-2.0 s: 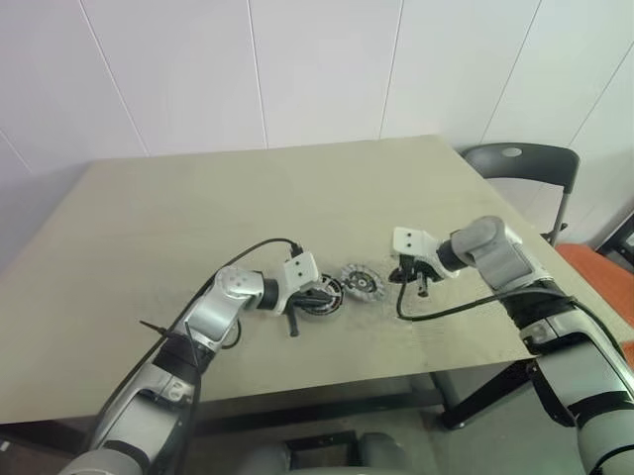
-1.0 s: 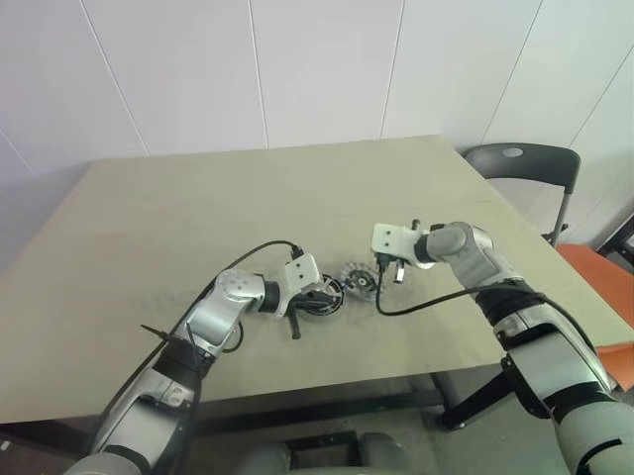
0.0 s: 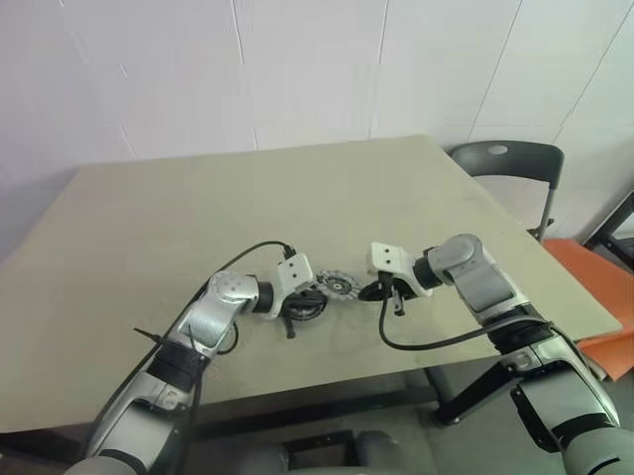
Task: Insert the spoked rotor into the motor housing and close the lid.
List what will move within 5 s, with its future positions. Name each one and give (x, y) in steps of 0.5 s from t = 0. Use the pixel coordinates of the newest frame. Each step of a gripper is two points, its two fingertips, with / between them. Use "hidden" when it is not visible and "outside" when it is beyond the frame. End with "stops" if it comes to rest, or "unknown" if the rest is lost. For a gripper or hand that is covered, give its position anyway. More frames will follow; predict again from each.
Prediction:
gray round motor lid: (338, 285) (326, 263) (321, 263) (319, 265) (321, 266) (320, 266) (323, 266) (324, 259) (317, 253) (294, 272) (306, 248)
round metal motor housing: (304, 304) (301, 303) (310, 303) (306, 303) (308, 303) (307, 303) (310, 303) (317, 301) (317, 300) (318, 294) (318, 294)
spoked rotor: (304, 300) (301, 299) (310, 299) (306, 299) (308, 299) (307, 299) (310, 299) (317, 297) (317, 296) (318, 290) (318, 290)
left gripper: (323, 303)/(322, 299) (323, 300)/(321, 296) (331, 303)/(329, 299) (309, 211)/(307, 208) (267, 224)/(266, 221) (266, 263)/(264, 260) (280, 276)/(278, 273) (296, 273)/(294, 270) (297, 272)/(295, 269) (301, 272)/(299, 269) (302, 246)/(299, 243)
right gripper: (358, 298)/(359, 294) (349, 259)/(350, 256) (331, 230)/(332, 227) (352, 224)/(353, 221) (366, 243)/(367, 240) (358, 282)/(359, 279) (335, 282)/(336, 279) (327, 277)/(328, 273) (324, 274)/(325, 270) (311, 251)/(313, 248) (317, 249)/(319, 246)

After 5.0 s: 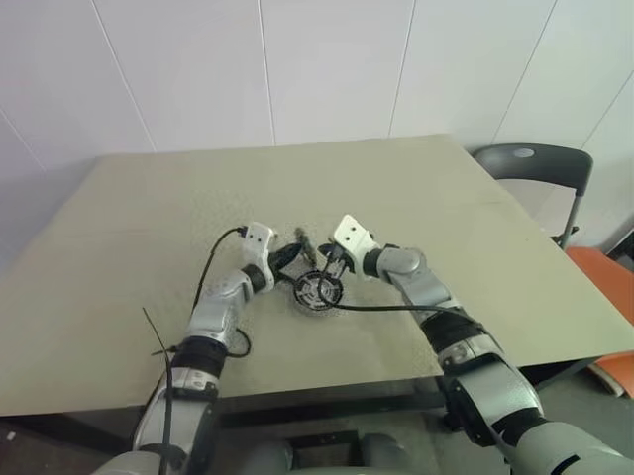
gray round motor lid: (306, 248) (309, 248) (308, 249) (300, 257) (291, 266) (286, 269) (284, 270) (283, 269) (281, 268) (286, 269) (300, 270)
left gripper: (302, 246)/(299, 243) (301, 243)/(299, 240) (293, 237)/(291, 234) (280, 227)/(277, 224) (267, 216)/(264, 214) (263, 216)/(260, 214) (261, 244)/(259, 241) (263, 265)/(261, 262) stops
right gripper: (317, 249)/(319, 246) (321, 243)/(323, 240) (321, 240)/(324, 236) (313, 250)/(318, 244) (305, 259)/(312, 251) (288, 264)/(308, 244) (269, 263)/(291, 237) (271, 271)/(286, 242) (262, 277)/(271, 247) (267, 280)/(275, 250) (287, 279)/(295, 252)

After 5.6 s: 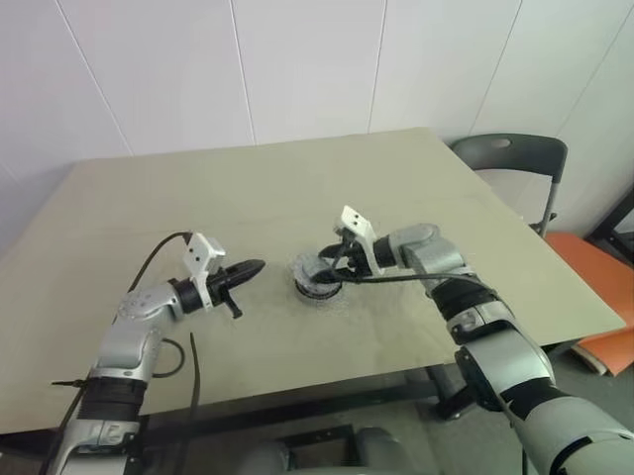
gray round motor lid: (317, 272) (316, 275) (326, 283) (331, 272) (335, 272) (338, 274) (342, 276) (347, 279) stops
round metal motor housing: (318, 283) (317, 282) (326, 283) (332, 280) (336, 281) (339, 281) (342, 282) stops
left gripper: (266, 264)/(263, 261) (269, 260)/(267, 257) (272, 263)/(270, 260) (273, 266)/(271, 263) (275, 268)/(273, 265) (275, 270)/(273, 267) (275, 270)/(273, 267) (276, 269)/(274, 266) (277, 270)/(275, 267) (280, 271)/(278, 268) (285, 270)/(283, 267)
right gripper: (310, 279)/(319, 254) (310, 285)/(316, 257) (323, 294)/(327, 265) (325, 278)/(332, 252) (329, 281)/(336, 254) (332, 282)/(338, 255) (336, 284)/(341, 258) (342, 288)/(346, 260) stops

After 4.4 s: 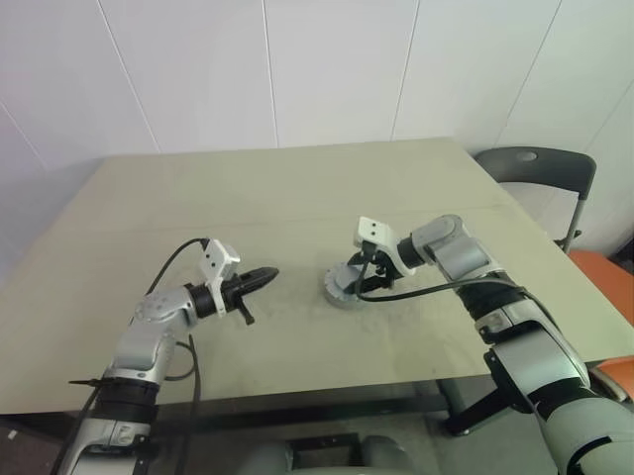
gray round motor lid: (349, 281) (346, 281) (342, 280) (338, 278) (337, 275) (347, 271) (348, 278) (348, 280) (346, 280) (344, 277) (345, 269)
round metal motor housing: (349, 286) (346, 285) (342, 284) (338, 283) (337, 280) (347, 278) stops
left gripper: (279, 271)/(277, 268) (284, 270)/(282, 267) (287, 270)/(285, 267) (287, 270)/(285, 267) (289, 269)/(287, 266) (289, 270)/(287, 267) (292, 270)/(290, 267) stops
right gripper: (343, 290)/(347, 263) (341, 289)/(346, 262) (337, 289)/(343, 262) (332, 287)/(339, 260) (331, 283)/(338, 258) (340, 277)/(348, 252) (343, 285)/(348, 259) (344, 290)/(348, 263) (342, 289)/(347, 263) (339, 285)/(345, 260) (339, 275)/(347, 252)

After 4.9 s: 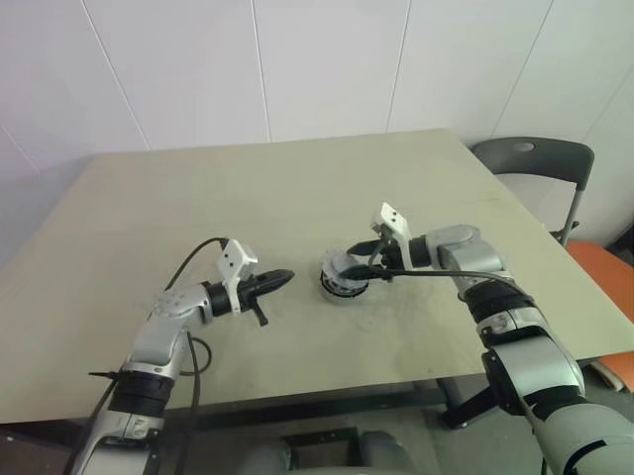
right gripper: (339, 274)/(347, 251) (341, 280)/(348, 254) (341, 280)/(347, 255) (341, 282)/(347, 256) (342, 283)/(347, 257) (341, 285)/(346, 258) (340, 285)/(346, 258) (336, 285)/(342, 259) stops

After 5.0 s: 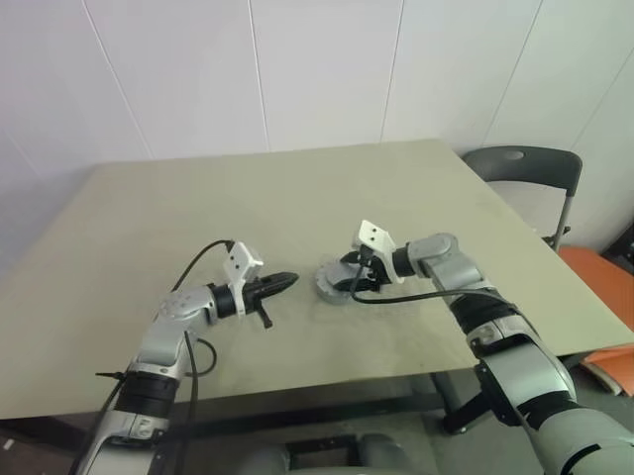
gray round motor lid: (339, 278) (339, 274) (341, 268) (342, 262) (342, 259) (341, 263) (341, 268) (338, 272) (339, 274) stops
round metal motor housing: (339, 282) (339, 278) (341, 273) (342, 267) (342, 265) (341, 271) (341, 276) (341, 281) stops
right gripper: (333, 287)/(339, 260) (332, 282)/(340, 256) (333, 275)/(343, 251) (334, 270)/(344, 244) (333, 265)/(344, 241) (333, 269)/(343, 245) (334, 274)/(342, 249) (332, 278)/(340, 253) (334, 281)/(340, 256) (336, 285)/(341, 258) (337, 287)/(341, 259)

